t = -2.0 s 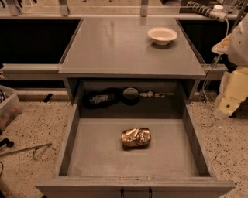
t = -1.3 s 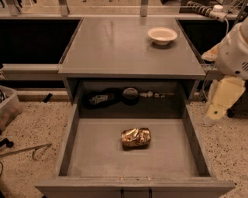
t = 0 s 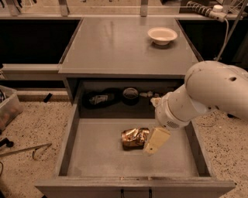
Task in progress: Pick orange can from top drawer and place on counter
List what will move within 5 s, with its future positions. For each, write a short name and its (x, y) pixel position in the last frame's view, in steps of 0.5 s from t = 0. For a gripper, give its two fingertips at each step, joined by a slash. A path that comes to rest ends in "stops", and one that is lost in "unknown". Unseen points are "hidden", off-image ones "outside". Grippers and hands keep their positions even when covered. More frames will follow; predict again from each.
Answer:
crumpled orange can: (136, 138) (136, 138) (136, 138) (136, 138) (136, 138) (136, 138) (136, 138) (136, 138) (136, 138) (135, 137) (133, 133)
robot gripper: (146, 154)/(151, 100) (146, 154)/(152, 100) (143, 148)/(151, 98) (138, 140)/(149, 96) (137, 141)/(150, 100) (136, 147)/(148, 107) (134, 154)/(145, 113) (132, 151)/(141, 117) (130, 148)/(137, 121) (128, 144)/(134, 124) (128, 138)/(133, 123)

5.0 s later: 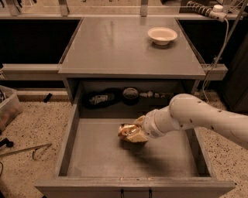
crumpled orange can: (133, 133) (121, 108) (110, 84) (105, 74) (101, 64) (99, 51) (102, 33) (110, 37) (114, 47) (112, 56) (111, 59)
robot gripper: (128, 138)/(133, 123) (116, 115)/(120, 98) (103, 91)/(108, 73) (99, 80)/(103, 63) (95, 70)/(99, 53) (93, 57)/(96, 41) (95, 39)/(98, 26) (103, 42)/(106, 29) (107, 52)/(110, 40) (106, 61)/(109, 49) (105, 64)/(108, 52)

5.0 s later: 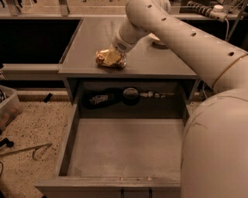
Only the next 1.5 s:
robot gripper: (105, 64)/(108, 52) (105, 64)/(108, 52) (105, 67)/(109, 47) (105, 71)/(111, 43)

